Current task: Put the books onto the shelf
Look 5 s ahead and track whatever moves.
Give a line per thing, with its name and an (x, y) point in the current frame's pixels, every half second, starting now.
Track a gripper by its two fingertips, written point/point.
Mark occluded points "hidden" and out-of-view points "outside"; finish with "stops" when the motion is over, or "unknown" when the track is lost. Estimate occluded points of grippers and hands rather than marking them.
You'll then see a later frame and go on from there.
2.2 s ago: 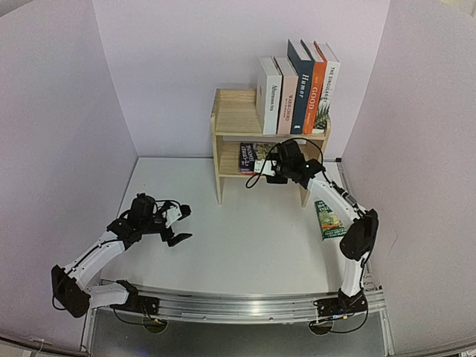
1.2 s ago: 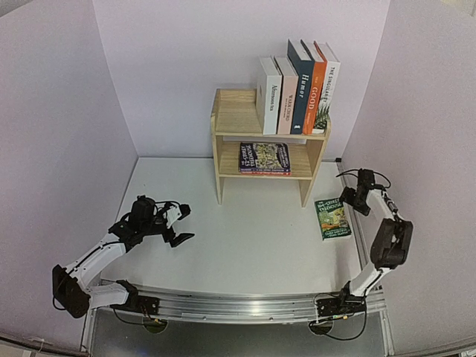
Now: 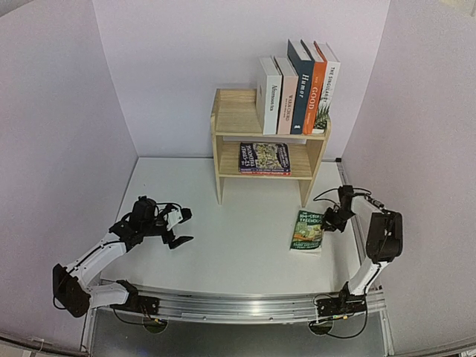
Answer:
green paperback book: (307, 232) (258, 253) (231, 249) (223, 243) (216, 228) (184, 180) (184, 172) (183, 170) (189, 178) (209, 197) (243, 192)
left gripper: (193, 237)/(183, 221) (200, 243)/(193, 225) (206, 242)/(200, 226) (208, 239)/(202, 226) (201, 224)/(200, 222) (170, 182)/(168, 184) (169, 175)/(166, 178) (168, 173)/(166, 176) (167, 173)/(166, 176) (164, 176)/(163, 179) (162, 189)/(161, 193)
right gripper: (321, 228)/(324, 221) (264, 242)/(263, 237) (236, 242)/(234, 237) (228, 237)/(226, 232) (222, 231)/(221, 223) (195, 227)/(205, 201) (190, 200)/(192, 184) (187, 190)/(187, 178) (191, 192)/(191, 184) (211, 204)/(211, 199) (242, 199)/(242, 194)

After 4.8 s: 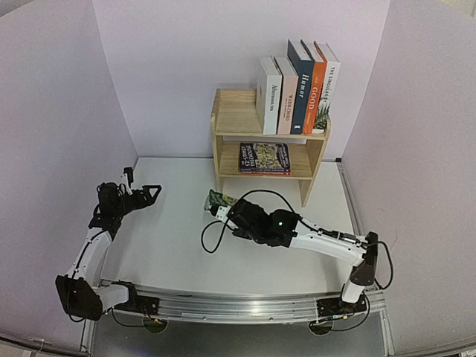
green paperback book: (232, 207) (264, 163) (269, 149) (264, 155) stops
left gripper: (161, 186)/(161, 190) (162, 196)/(162, 199) (162, 196)/(162, 199) (162, 196)/(162, 199) (162, 196)/(162, 199) (162, 196)/(162, 199) (162, 196)/(162, 199) (162, 197)/(162, 201) stops
right gripper: (231, 213)/(232, 208) (263, 170)/(263, 165) (269, 157)/(269, 152) (265, 162)/(265, 156) (265, 161)/(265, 156) (264, 162)/(264, 156) (263, 162)/(263, 156) (265, 166)/(265, 155) (264, 174)/(267, 157) (265, 173)/(268, 155) (266, 171)/(270, 154)

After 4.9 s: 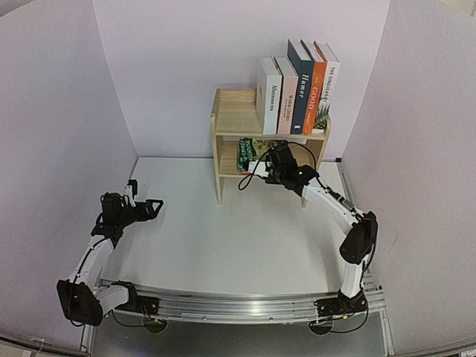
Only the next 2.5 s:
left gripper: (163, 200)/(163, 204) (163, 200)/(163, 204) (163, 200)/(163, 204) (160, 203)/(160, 207) (147, 207)/(148, 210) (139, 216)/(140, 219)
right gripper: (266, 171)/(269, 154) (267, 170)/(271, 152) (263, 175)/(268, 155) (296, 201)/(302, 194) (329, 228)/(335, 218) (337, 239)/(344, 225)

